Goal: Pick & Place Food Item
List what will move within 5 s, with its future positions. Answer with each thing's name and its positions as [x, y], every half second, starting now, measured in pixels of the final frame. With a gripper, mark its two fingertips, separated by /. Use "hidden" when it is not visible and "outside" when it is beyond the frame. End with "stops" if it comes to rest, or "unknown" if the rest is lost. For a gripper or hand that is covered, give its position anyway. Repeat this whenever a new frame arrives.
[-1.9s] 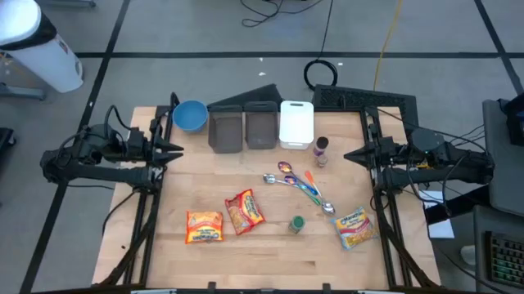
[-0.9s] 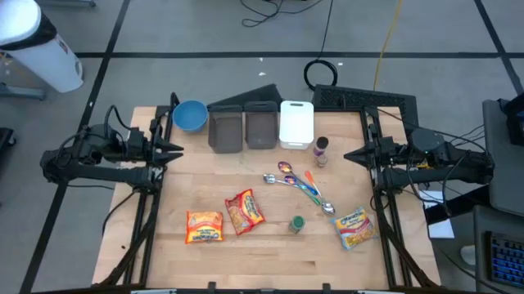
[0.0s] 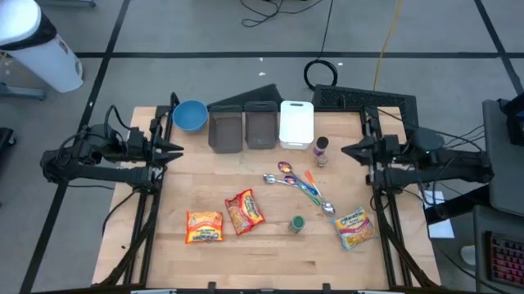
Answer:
robot's left gripper: [187, 149]/[187, 154] [187, 148]/[186, 153] [190, 148]/[189, 153] [214, 156]/[214, 161] [226, 158]/[225, 164] [224, 144]/[226, 162] [230, 143]/[234, 161] [236, 149]/[238, 167] stops
robot's right gripper: [338, 149]/[338, 149] [308, 149]/[308, 148] [305, 152]/[305, 148] [306, 149]/[309, 138] [307, 146]/[310, 135] [315, 146]/[318, 135] [321, 144]/[328, 130] [319, 150]/[326, 135] stops

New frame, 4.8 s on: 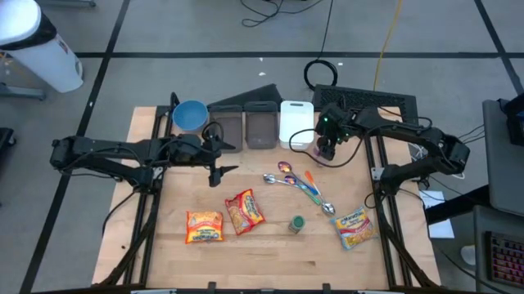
purple spice bottle with black cap: [321, 146] [321, 146] [321, 146] [324, 143] [318, 140] [303, 144] [288, 148] [273, 152] stops
robot's left gripper: [236, 148]/[239, 166] [236, 148]/[239, 166] [236, 148]/[239, 167] [236, 148]/[239, 166] [236, 139]/[241, 156] [255, 146]/[256, 163] [263, 145]/[264, 162] [274, 145]/[274, 162] [281, 145]/[280, 162] stops
robot's right gripper: [320, 148]/[326, 135] [321, 146]/[327, 135] [323, 146]/[327, 137] [326, 143]/[330, 134] [320, 142]/[322, 132] [296, 150]/[297, 140] [283, 156]/[282, 145] stops

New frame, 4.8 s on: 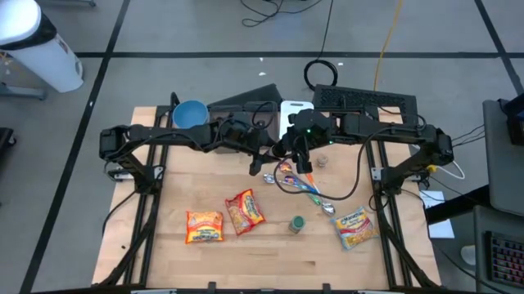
purple spice bottle with black cap: [273, 153] [274, 153] [273, 151] [268, 143] [272, 142] [275, 140] [277, 140] [277, 140] [277, 140] [276, 142] [274, 145]
robot's left gripper: [281, 148]/[280, 159] [281, 148]/[280, 159] [280, 148]/[279, 159] [272, 137]/[270, 150] [275, 135]/[272, 148] [282, 138]/[280, 150] [283, 137]/[281, 149] [284, 136]/[281, 149] [283, 133]/[281, 149] [279, 128]/[277, 148] [253, 120]/[254, 139]
robot's right gripper: [281, 156]/[279, 145] [279, 156]/[277, 143] [286, 147]/[286, 130] [294, 153]/[296, 135] [288, 153]/[290, 137] [277, 154]/[279, 138] [272, 152]/[273, 137] [272, 149]/[273, 138] [272, 149]/[273, 139] [272, 151]/[272, 141] [272, 154]/[272, 144]

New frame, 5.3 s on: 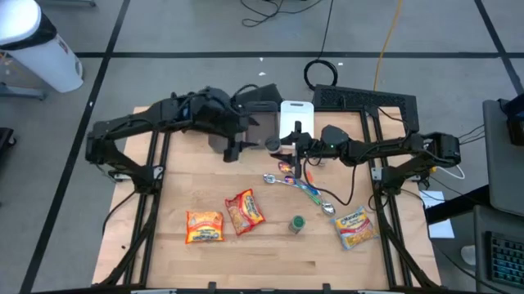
purple spice bottle with black cap: [273, 145] [272, 146] [271, 147] [271, 146] [272, 145] [272, 144] [271, 144] [269, 142] [262, 130] [253, 122] [246, 119]
robot's left gripper: [260, 126]/[259, 145] [273, 130]/[271, 148] [273, 140]/[270, 157] [275, 135]/[273, 153] [275, 132]/[272, 149] [277, 133]/[275, 147] [276, 133]/[274, 147] [274, 133]/[272, 146] [259, 117]/[258, 130] [245, 107]/[245, 119] [237, 111]/[238, 121]
robot's right gripper: [271, 154]/[271, 144] [271, 155]/[271, 145] [271, 155]/[271, 145] [271, 153]/[271, 143] [271, 153]/[271, 143] [271, 152]/[271, 142] [270, 154]/[271, 142] [271, 158]/[271, 140] [285, 148]/[288, 130] [293, 144]/[298, 126] [294, 142]/[299, 125]

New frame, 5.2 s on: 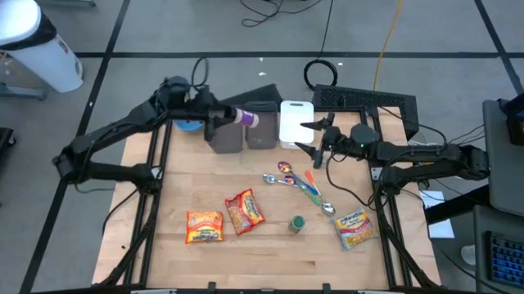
purple spice bottle with black cap: [244, 118] [220, 114] [219, 118] [226, 116] [230, 116] [232, 116] [235, 117] stops
robot's left gripper: [232, 108]/[234, 119] [209, 108]/[213, 117] [212, 109]/[217, 118] [222, 106]/[226, 115] [227, 108]/[230, 117] [231, 109]/[234, 118] stops

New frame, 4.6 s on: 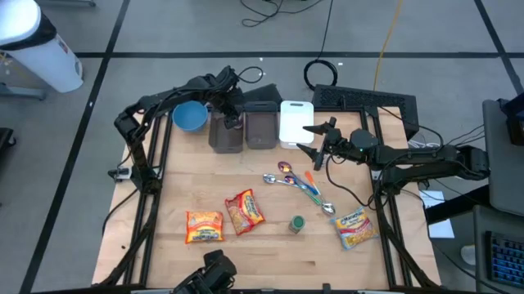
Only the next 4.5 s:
robot's left gripper: [234, 110]/[237, 118] [234, 109]/[238, 119] [233, 105]/[238, 116] [229, 97]/[235, 110] [214, 77]/[222, 91] [216, 77]/[226, 85] [225, 103]/[230, 115] [214, 134]/[215, 146] [214, 157]/[211, 170] [220, 156]/[219, 169]
robot's right gripper: [297, 143]/[303, 128] [297, 143]/[303, 128] [296, 144]/[302, 129] [297, 142]/[303, 127] [297, 143]/[303, 127] [297, 142]/[303, 126] [296, 144]/[301, 129] [296, 149]/[298, 134] [284, 161]/[285, 146] [288, 158]/[293, 143]

